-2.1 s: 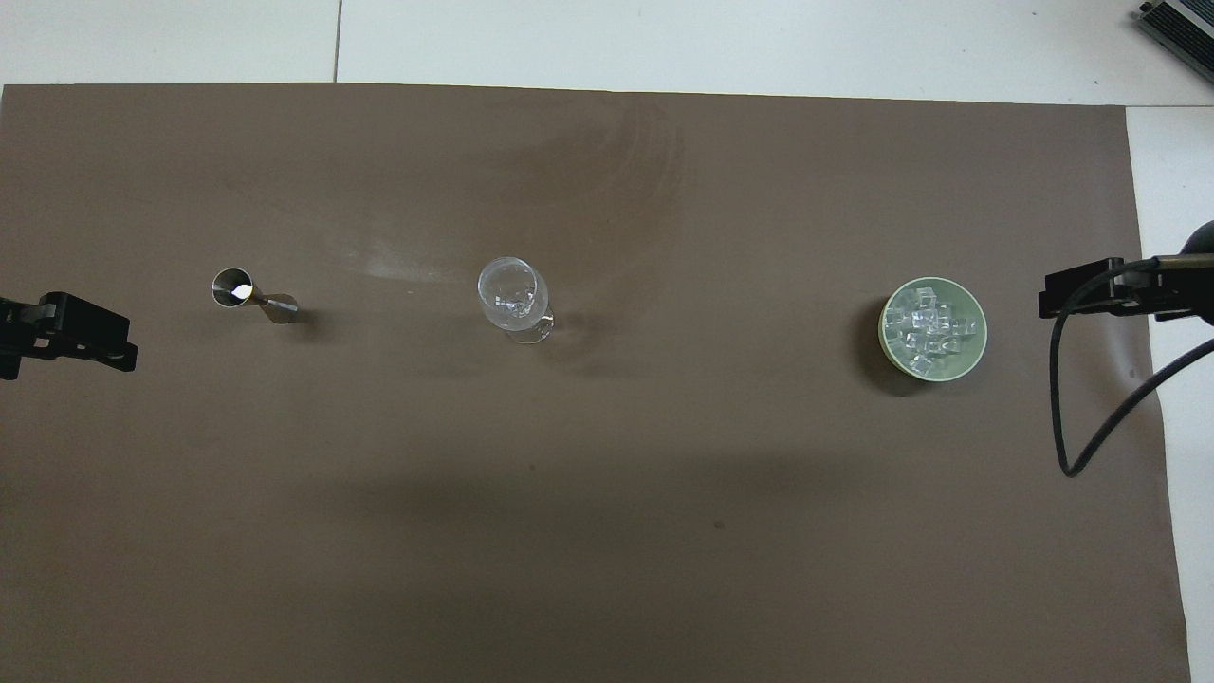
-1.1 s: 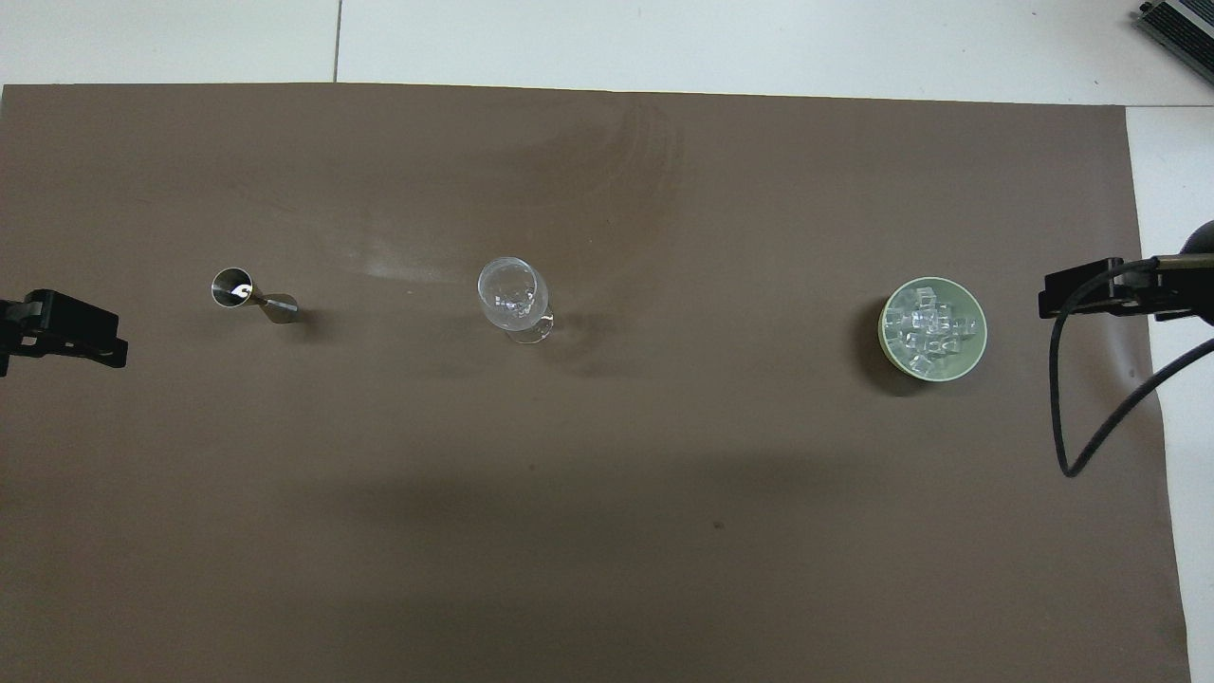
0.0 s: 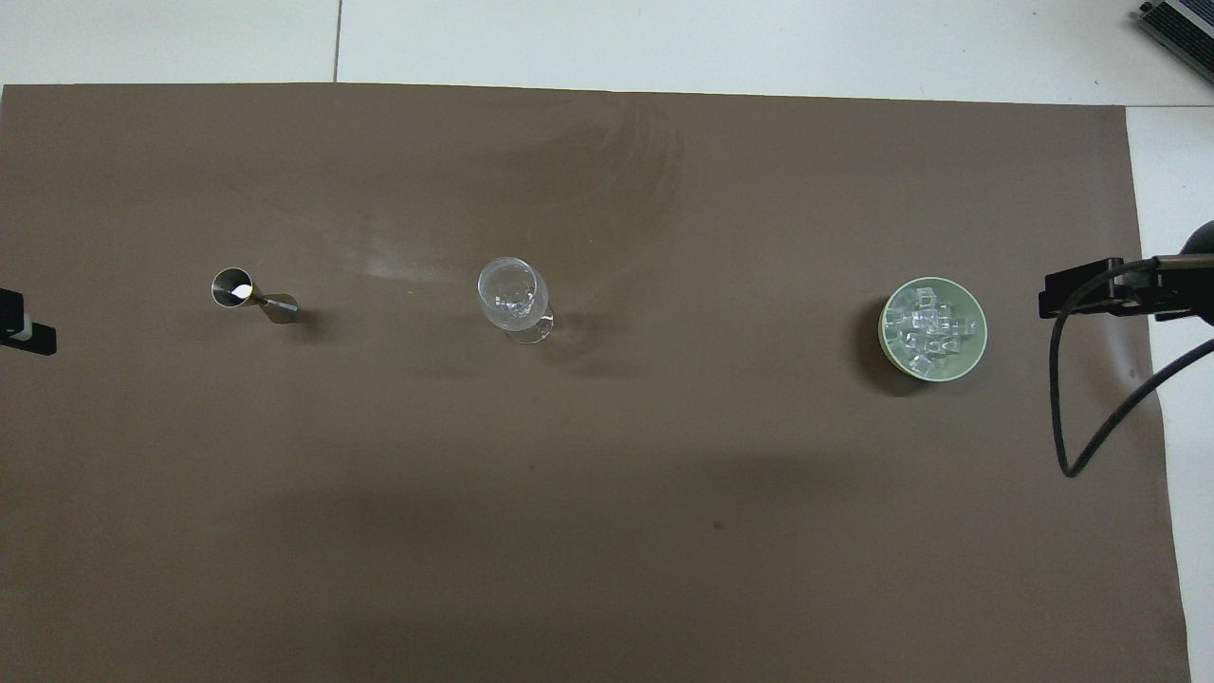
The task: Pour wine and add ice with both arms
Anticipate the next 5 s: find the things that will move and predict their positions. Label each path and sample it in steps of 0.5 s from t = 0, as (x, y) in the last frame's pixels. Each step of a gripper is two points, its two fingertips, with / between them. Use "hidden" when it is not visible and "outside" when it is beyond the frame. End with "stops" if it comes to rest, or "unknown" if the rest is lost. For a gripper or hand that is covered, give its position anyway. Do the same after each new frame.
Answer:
robot's left gripper: (44, 342)/outside (49, 340)/outside (22, 326)/outside (27, 332)/outside (100, 320)/(75, 392) (144, 316)/(130, 386) (154, 316)/(145, 388) (159, 307)/(156, 381) (174, 289)/(182, 358) (179, 266)/(194, 333) (216, 257)/(230, 323)

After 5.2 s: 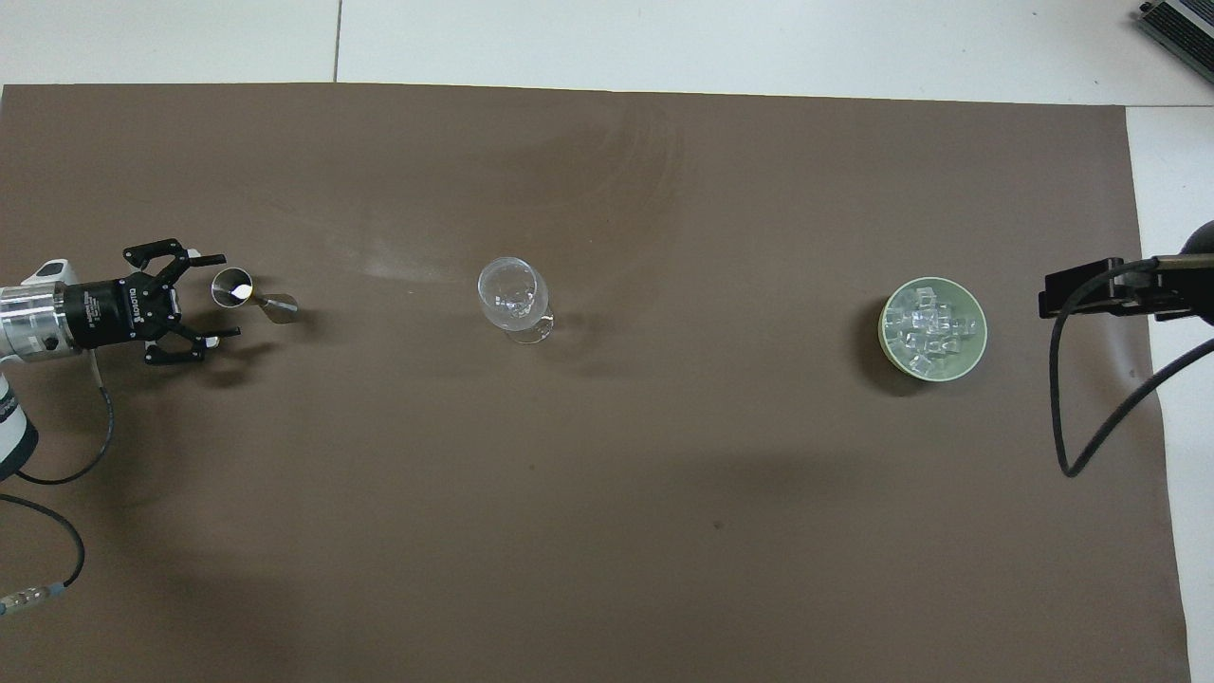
robot's left gripper: (221, 258)/(235, 324) (236, 264)/(248, 329) (253, 263)/(264, 329) (257, 263)/(268, 329) (259, 266)/(268, 326) (261, 268)/(270, 323) (263, 270)/(271, 325) (262, 272)/(271, 325) (263, 274)/(271, 327) (266, 283)/(271, 320) (268, 292)/(270, 309)

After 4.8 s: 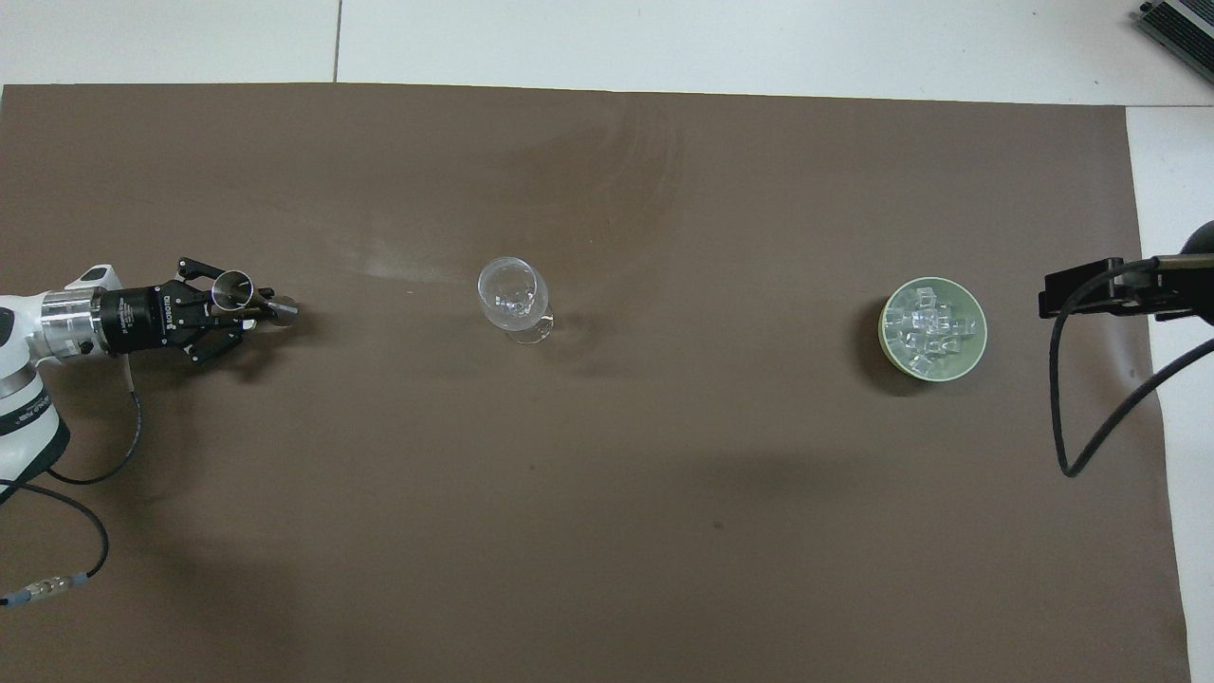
steel jigger: (254, 300) (254, 302) (254, 300) (249, 293) (249, 283) (263, 268) (292, 251) (319, 237) (354, 219) (393, 206) (421, 204)
robot's left gripper: (268, 288)/(272, 312) (268, 292)/(270, 309) (267, 291)/(269, 307) (260, 283)/(263, 299) (261, 273)/(263, 290) (277, 260)/(279, 277) (306, 240)/(308, 257) (333, 230)/(335, 248) (365, 213)/(367, 231) (404, 200)/(407, 219) (425, 198)/(429, 217)

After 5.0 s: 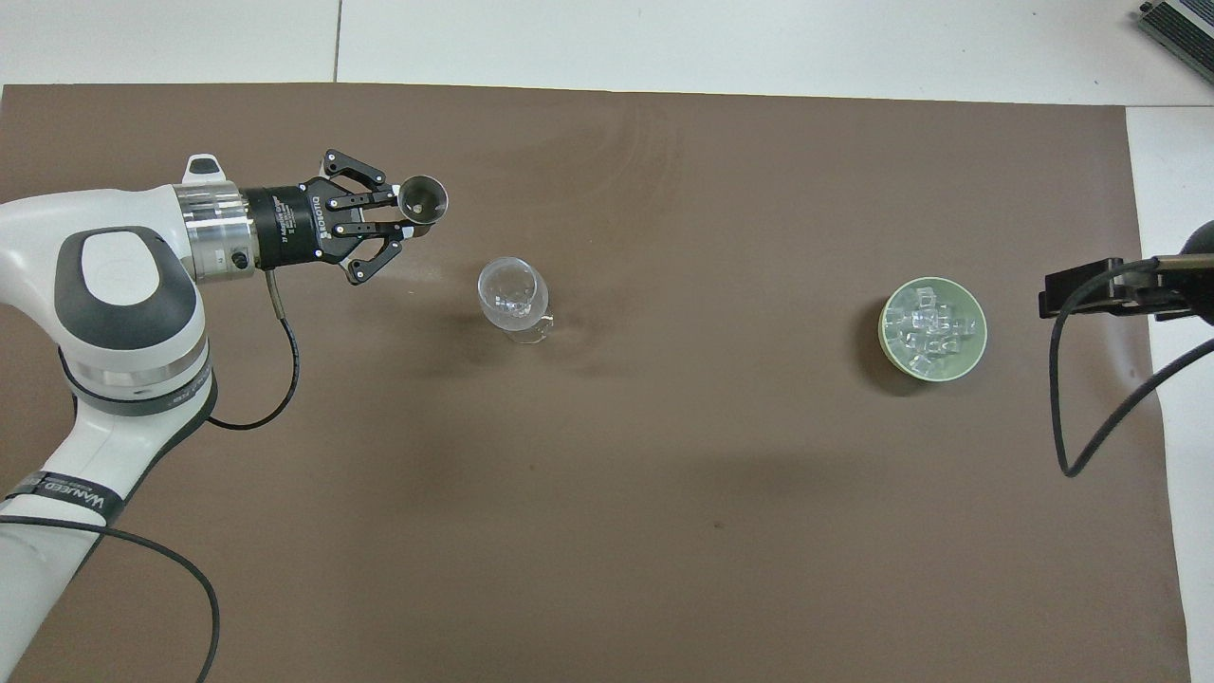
steel jigger: (421, 203) (419, 213) (429, 228) (435, 241) (446, 252) (456, 255) (461, 253) stops
robot's left gripper: (424, 197)/(428, 216) (419, 204)/(424, 223) (422, 211)/(427, 230) (429, 228)/(435, 247) (441, 237)/(447, 256) (445, 239)/(451, 257) (449, 237)/(455, 255) (447, 234)/(453, 252) (453, 237)/(458, 255) stops

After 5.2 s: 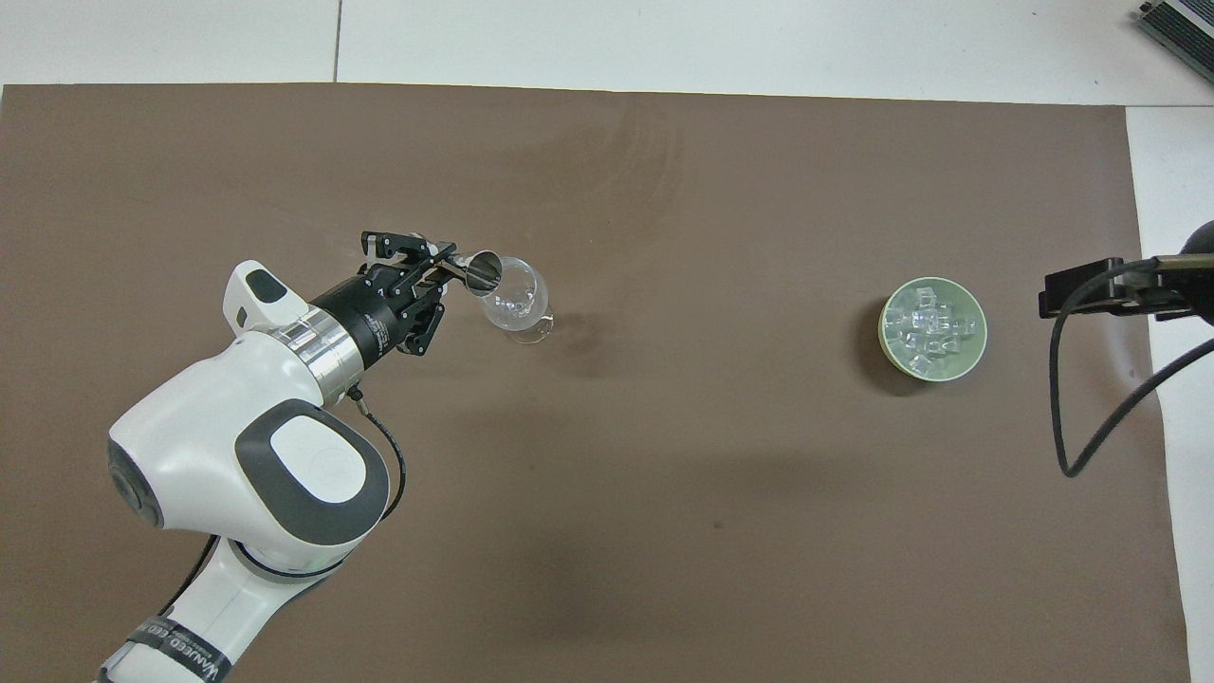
steel jigger: (463, 264) (462, 265) (461, 263) (459, 259) (459, 244) (459, 243) (457, 243) (456, 241) (458, 230) (464, 216) (466, 216)
robot's left gripper: (447, 243)/(452, 260) (448, 242)/(452, 259) (447, 241)/(449, 258) (446, 237)/(449, 254) (449, 220)/(450, 237) (449, 218)/(449, 234) (451, 219)/(449, 234) (453, 219)/(450, 234) (457, 205)/(453, 220) (464, 195)/(459, 209) (468, 197)/(460, 209)

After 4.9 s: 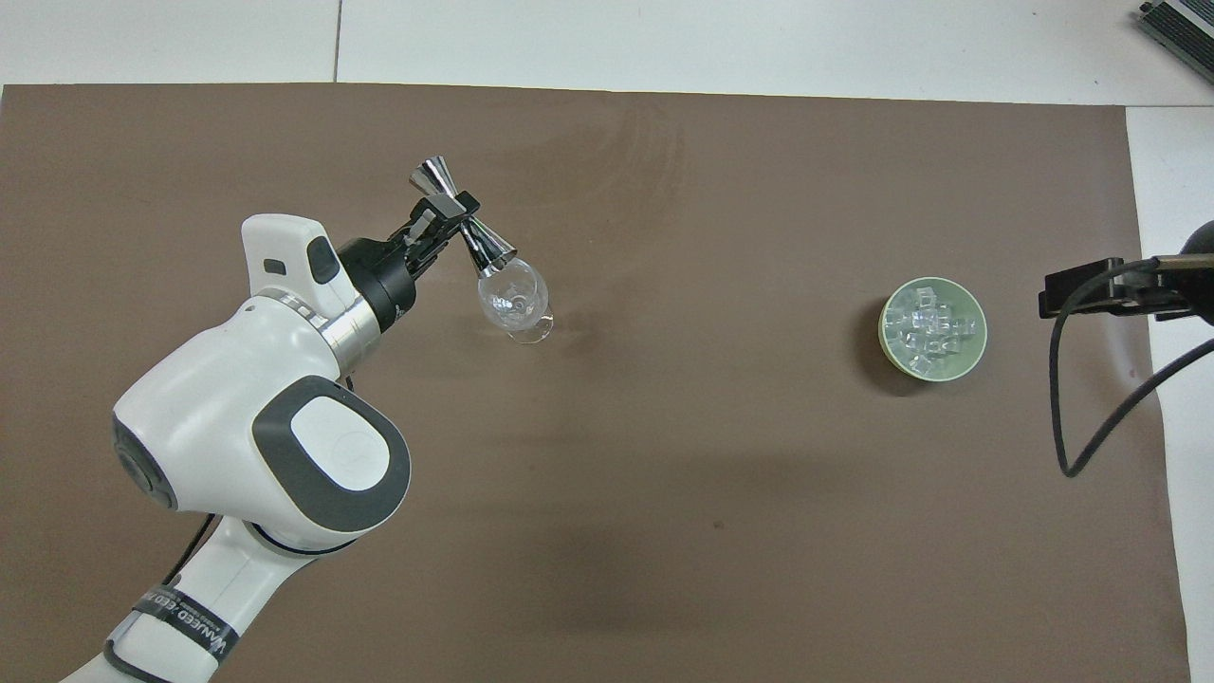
steel jigger: (467, 216) (465, 214) (466, 214) (415, 211) (279, 228) (195, 279) (180, 295) (198, 307) (224, 320) (230, 323) (237, 323)
robot's left gripper: (468, 197)/(460, 209) (469, 197)/(460, 208) (470, 196)/(461, 207) (414, 188)/(412, 204) (278, 204)/(282, 222) (204, 254)/(211, 274) (197, 289)/(202, 308) (218, 299)/(221, 316) (239, 311)/(240, 326) (244, 311)/(245, 327) (251, 312)/(252, 327)

